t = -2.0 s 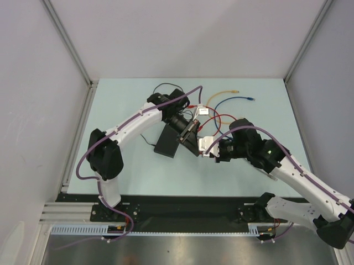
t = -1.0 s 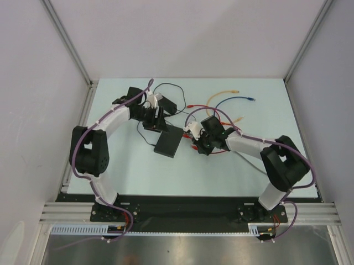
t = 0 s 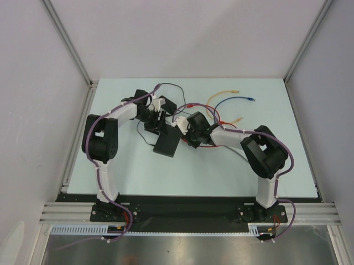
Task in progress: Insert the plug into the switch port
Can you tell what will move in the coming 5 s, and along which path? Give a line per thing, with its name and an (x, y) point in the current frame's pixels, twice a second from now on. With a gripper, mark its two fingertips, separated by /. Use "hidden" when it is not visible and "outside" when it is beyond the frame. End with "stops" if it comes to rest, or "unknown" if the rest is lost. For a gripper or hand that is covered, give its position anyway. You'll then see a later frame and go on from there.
robot's left gripper: (159, 134)/(167, 134) (161, 132)/(168, 132) (163, 130)/(169, 131) (164, 130)/(170, 132) (164, 130)/(170, 132) (165, 130)/(170, 132) (166, 129)/(171, 131) (167, 129)/(171, 131) (168, 130)/(171, 131) (168, 130)/(171, 131) (164, 136)/(169, 138)

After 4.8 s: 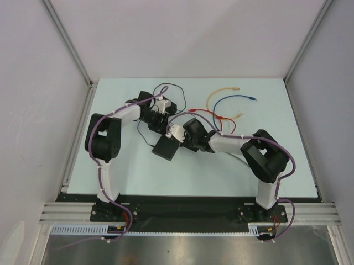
red ethernet cable: (215, 134) (216, 134) (216, 134) (216, 134) (216, 134) (216, 134) (217, 134) (216, 126) (216, 133) (214, 131) (214, 131)
blue ethernet cable: (227, 110) (225, 110) (225, 110) (225, 110) (225, 110) (225, 110) (233, 105) (232, 73) (214, 118) (219, 157) (231, 165)
robot's left gripper: (165, 134)/(170, 136) (164, 139)/(170, 140) (156, 117)/(164, 120) (157, 110)/(165, 113) (158, 111)/(166, 113) (157, 112)/(165, 114) (156, 113)/(164, 114) (154, 101)/(164, 106) (157, 103)/(165, 108) (157, 121)/(165, 124) (156, 124)/(164, 127)
robot's right gripper: (189, 145)/(189, 144) (184, 145)/(188, 136) (200, 113)/(210, 105) (220, 105)/(229, 103) (215, 104)/(224, 105) (212, 101)/(218, 103) (220, 99)/(220, 99) (231, 68)/(231, 68) (214, 131)/(214, 131) (221, 171)/(221, 171) (236, 181)/(234, 167)

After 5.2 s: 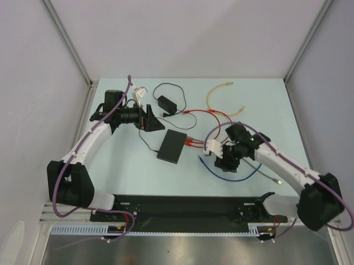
blue ethernet cable: (235, 168) (237, 166) (236, 158) (227, 151) (223, 155) (222, 155) (222, 156) (223, 158) (223, 155) stops
robot's left gripper: (156, 123)/(164, 127) (154, 122)/(164, 126) (154, 120)/(163, 125) (179, 138)/(182, 149) (189, 142)/(190, 151) (193, 149)/(193, 153) (193, 155)/(193, 155) (191, 159)/(191, 159) (191, 155)/(191, 155) stops
robot's right gripper: (224, 170)/(224, 160) (205, 167)/(208, 160) (206, 163)/(206, 163) (203, 154)/(203, 154) (201, 158)/(201, 158) (200, 158)/(200, 158) (202, 156)/(202, 154) (204, 152)/(206, 145) (200, 156)/(203, 149) (197, 158)/(199, 152) (199, 156)/(199, 156)

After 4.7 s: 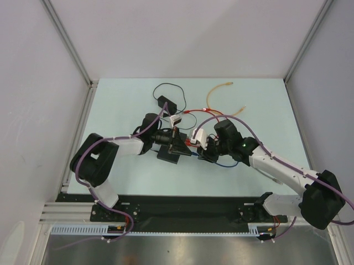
robot's left gripper: (191, 153)/(191, 153) (183, 147)/(185, 144) (158, 136)/(163, 134) (161, 139)/(167, 138) (164, 141)/(170, 141) (165, 141)/(171, 140) (165, 140)/(171, 140) (165, 139)/(171, 139) (165, 139)/(171, 139) stops
robot's right gripper: (198, 158)/(199, 154) (199, 158)/(199, 158) (197, 160)/(197, 160) (193, 154)/(193, 154) (193, 154)/(193, 154) (192, 152)/(192, 152) (192, 153)/(192, 153) stops

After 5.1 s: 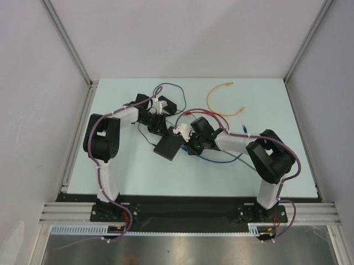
robot's left gripper: (166, 136)/(170, 136) (166, 135)/(170, 135) (166, 135)/(169, 135) (166, 135)/(170, 136) (167, 136)/(170, 136) (167, 136)/(170, 137) (166, 137)/(169, 137) (165, 145)/(169, 144) (161, 134)/(166, 133) (163, 130)/(168, 129) (163, 129)/(167, 127)
robot's right gripper: (189, 153)/(189, 153) (191, 150)/(191, 150) (192, 148)/(192, 148) (189, 152)/(189, 152) (190, 151)/(190, 151) (188, 153)/(188, 153) (186, 155)/(186, 155) (185, 154)/(191, 148) (212, 106)/(220, 104) (238, 109)/(246, 112) (241, 107)/(242, 107)

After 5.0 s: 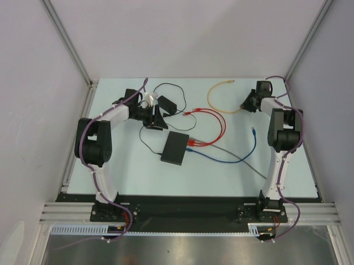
yellow ethernet cable: (223, 98) (232, 102) (237, 95) (207, 120) (202, 124) (203, 125) (205, 129) (204, 130) (206, 129) (223, 118) (239, 128)
robot's left gripper: (163, 129)/(167, 127) (162, 115)/(168, 115) (191, 96)/(196, 105) (216, 104)/(220, 114) (222, 114)/(222, 114) (218, 115)/(218, 115) (218, 122)/(218, 122) (219, 123)/(219, 123) (219, 123)/(219, 123) (208, 113)/(205, 117) (157, 107)/(165, 108)
robot's right gripper: (241, 106)/(243, 108) (255, 91)/(255, 91) (254, 66)/(254, 66) (223, 85)/(223, 85) (214, 91)/(221, 87) (217, 101)/(222, 96) (209, 100)/(212, 95) (207, 101)/(208, 98) (207, 105)/(208, 105) (231, 86)/(231, 86) (227, 134)/(227, 134)

